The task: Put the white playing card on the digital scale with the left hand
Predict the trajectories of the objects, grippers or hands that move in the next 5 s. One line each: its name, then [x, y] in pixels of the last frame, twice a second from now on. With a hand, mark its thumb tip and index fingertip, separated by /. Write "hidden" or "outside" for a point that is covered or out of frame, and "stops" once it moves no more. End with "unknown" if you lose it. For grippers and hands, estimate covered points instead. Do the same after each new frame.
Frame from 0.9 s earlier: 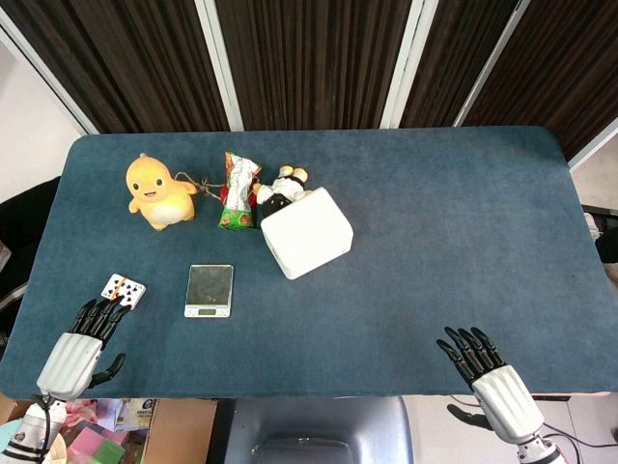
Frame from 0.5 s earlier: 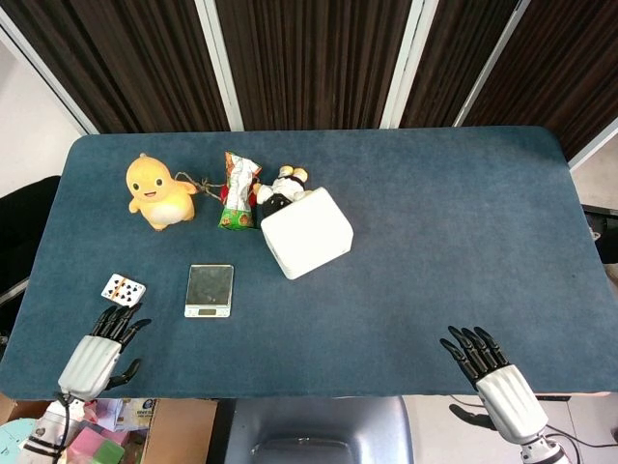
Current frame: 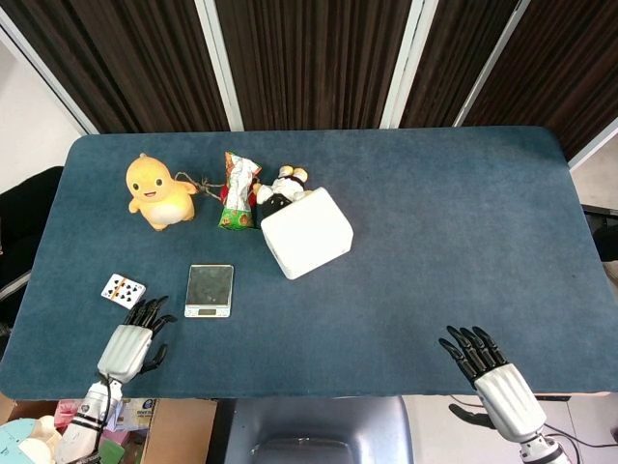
white playing card deck: [124, 291] [124, 291] [124, 291] [124, 291] [124, 291] [124, 291] [124, 291] [123, 292] [122, 288] [127, 281] [161, 274]
left robot hand: [165, 344]/[177, 319] [177, 339]/[189, 314] [180, 337]/[192, 312] [179, 338]/[191, 312] [176, 333]/[187, 303] [161, 319]/[168, 283] [135, 310]/[141, 273] [125, 306]/[132, 276] [124, 302]/[130, 274] [128, 295]/[135, 268] [158, 291]/[169, 261]

